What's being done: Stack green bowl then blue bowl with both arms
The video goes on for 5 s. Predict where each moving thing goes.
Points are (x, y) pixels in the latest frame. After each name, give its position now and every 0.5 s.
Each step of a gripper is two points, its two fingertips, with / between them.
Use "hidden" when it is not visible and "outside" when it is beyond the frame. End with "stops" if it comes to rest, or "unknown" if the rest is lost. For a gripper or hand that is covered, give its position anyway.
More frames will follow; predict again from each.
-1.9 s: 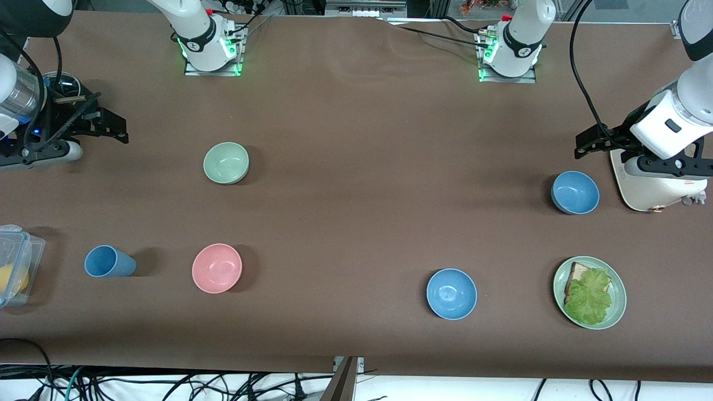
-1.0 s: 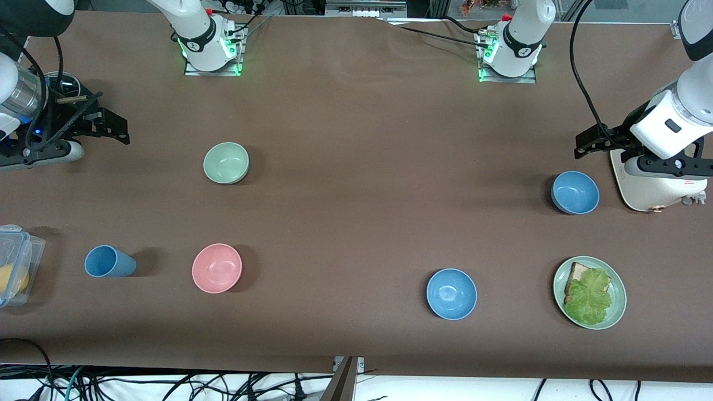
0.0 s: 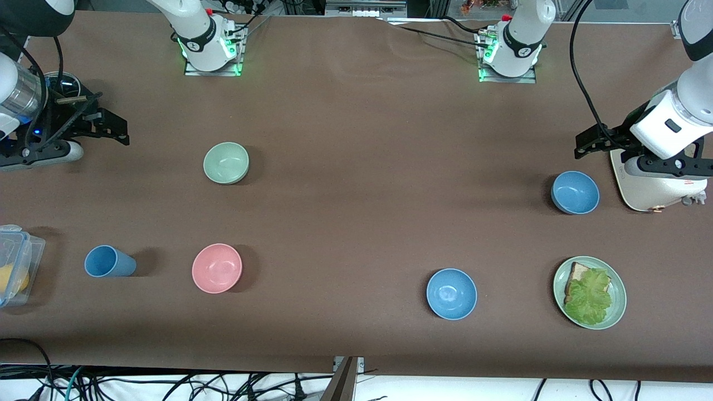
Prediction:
robot's right gripper: (82, 149)/(126, 142) (82, 149)/(126, 142) (83, 149)/(127, 141) (83, 149)/(127, 141) (83, 149)/(127, 141) (83, 149)/(127, 141) (84, 149)/(128, 141) (118, 164)/(156, 156) (151, 169)/(183, 163) (174, 161)/(203, 157) (185, 165)/(213, 161)

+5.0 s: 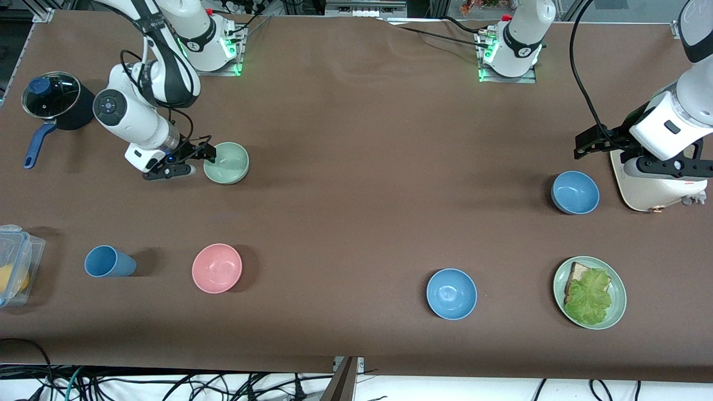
green bowl: (226, 163) (226, 163) (230, 165) (258, 178) (336, 194) (373, 197) stops
robot's left gripper: (577, 154)/(620, 158) (577, 154)/(620, 158) (577, 154)/(620, 158) (577, 154)/(620, 158) (577, 154)/(620, 158) (577, 154)/(620, 158) (577, 154)/(620, 158) (578, 154)/(620, 157) (581, 155)/(621, 157) (601, 180)/(638, 186) (595, 198)/(628, 207)
robot's right gripper: (185, 164)/(212, 160) (197, 169)/(217, 166) (211, 168)/(212, 168) (231, 180)/(233, 180) (315, 198)/(317, 198) (356, 194)/(357, 194) (339, 199)/(356, 202) (242, 213)/(276, 217) (165, 186)/(203, 188) (132, 153)/(169, 154) (125, 150)/(164, 150)

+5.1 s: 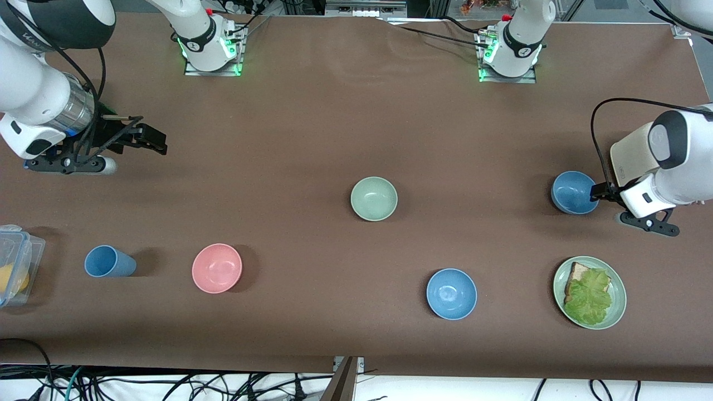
blue bowl: (575, 193) (575, 193) (575, 193) (575, 193) (575, 193) (573, 192) (572, 191) (517, 194) (429, 181) (397, 191) (377, 196)
robot's left gripper: (593, 198)/(626, 207) (584, 203)/(613, 213) (582, 201)/(610, 213) (580, 200)/(607, 212) (584, 203)/(595, 208) (589, 204)/(592, 205) (588, 202)/(590, 203) (533, 203)/(535, 204) (444, 188)/(446, 189) (402, 195)/(404, 196) (392, 205)/(394, 205)
robot's right gripper: (123, 150)/(163, 151) (111, 153)/(153, 151) (92, 152)/(138, 150) stops

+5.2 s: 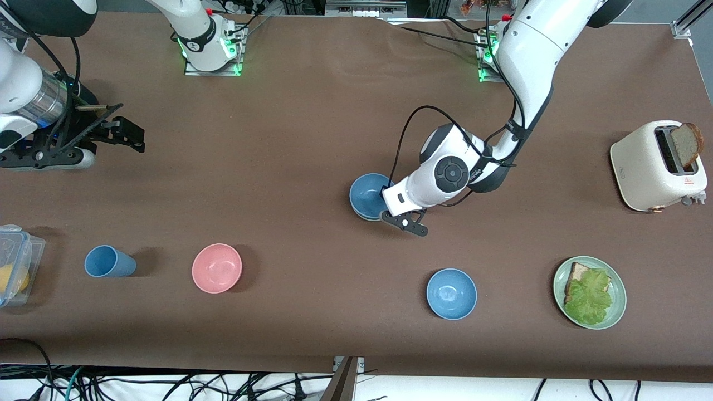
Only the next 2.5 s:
robot's left gripper: (391, 204)/(393, 205) (392, 200)/(410, 208) (456, 199)/(489, 209) (525, 167)/(567, 175) (553, 149)/(598, 155) (568, 142)/(611, 146)

